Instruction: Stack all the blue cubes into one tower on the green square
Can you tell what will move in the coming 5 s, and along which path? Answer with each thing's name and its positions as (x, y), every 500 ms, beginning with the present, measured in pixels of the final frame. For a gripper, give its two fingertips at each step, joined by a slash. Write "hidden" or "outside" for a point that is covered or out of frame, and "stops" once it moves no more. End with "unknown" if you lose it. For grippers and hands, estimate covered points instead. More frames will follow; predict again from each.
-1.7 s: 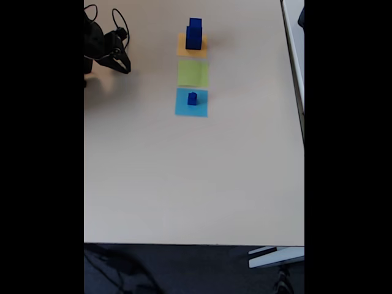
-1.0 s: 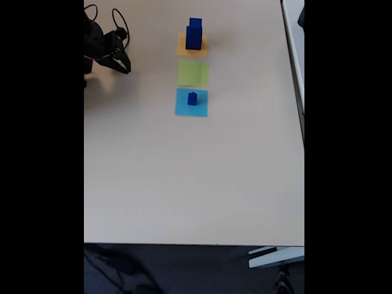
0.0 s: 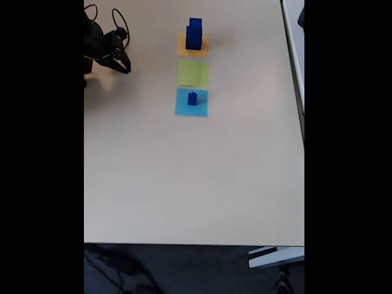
gripper: (128, 73)/(128, 73) (128, 73)/(128, 73) (128, 73)/(128, 73) (128, 73)/(128, 73) (128, 73)/(128, 73) (128, 73)/(128, 73) (128, 73)/(128, 73) (128, 72)/(128, 72) (147, 58)/(147, 58) (158, 43)/(158, 43) (161, 37)/(161, 37)

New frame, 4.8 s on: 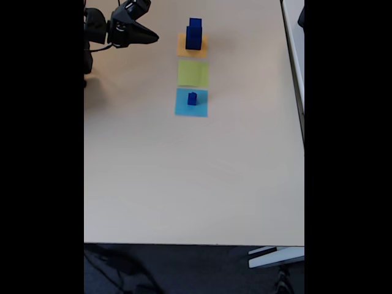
gripper: (159, 40)/(159, 40) (168, 39)/(168, 39) (179, 52)/(179, 52) (182, 70)/(182, 70) (188, 75)/(188, 81) (194, 84)/(193, 91) (194, 88)/(193, 96) (196, 89)/(195, 97) stops

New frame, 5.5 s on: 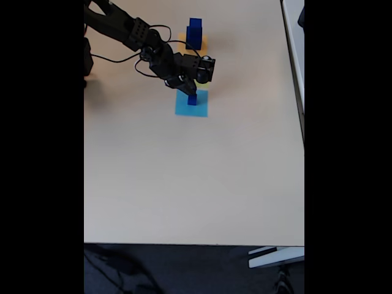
tiny blue cube: (194, 94) (195, 92) (202, 53) (200, 37) (198, 21) (197, 18) (199, 16) (197, 19) stops
gripper: (197, 91)/(197, 93) (198, 90)/(198, 91) (204, 51)/(204, 53) (200, 22)/(200, 23) (201, 20)/(201, 21) (201, 16)/(201, 18) (202, 14)/(202, 15) (201, 17)/(201, 18) (200, 19)/(200, 21) (200, 20)/(200, 22) (203, 18)/(205, 26)

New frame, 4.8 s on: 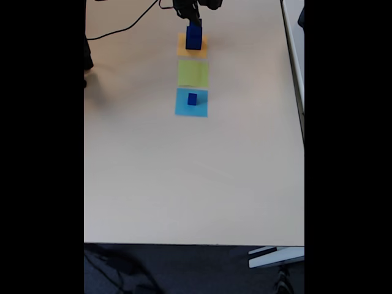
small blue cube: (192, 99) (192, 99) (192, 99) (192, 99) (192, 99) (192, 99) (192, 99) (192, 96) (192, 93) (192, 89) (192, 88)
gripper: (201, 19)/(202, 25) (209, 13)/(213, 23) (215, 37)/(217, 49) (202, 70)/(204, 83) (200, 79)/(200, 92) (200, 86)/(200, 98) (197, 89)/(197, 101) (195, 92)/(195, 103) (194, 92)/(194, 97) (194, 85)/(194, 89) (195, 83)/(195, 87)

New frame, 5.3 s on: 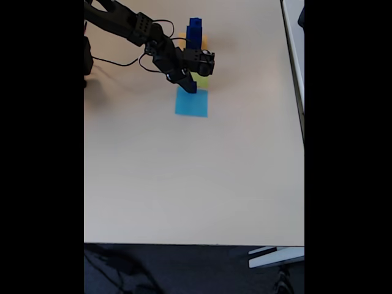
small blue cube: (192, 87) (197, 75) (192, 71) stops
gripper: (194, 85)/(194, 89) (201, 71)/(201, 75) (195, 70)/(195, 74) (193, 67)/(193, 71) (194, 67)/(193, 72) (196, 66)/(196, 75) (207, 58)/(209, 70) (224, 27)/(228, 36) (213, 15)/(214, 24) (211, 3)/(213, 14) (206, 10)/(208, 20)

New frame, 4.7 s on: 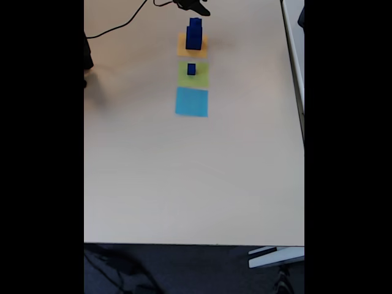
gripper: (209, 3)/(211, 14) (204, 11)/(206, 22) (203, 14)/(205, 22) (201, 15)/(203, 23) (198, 16)/(200, 24) (201, 13)/(203, 21) (201, 14)/(202, 21) (200, 15)/(202, 23) (199, 16)/(201, 24) stops

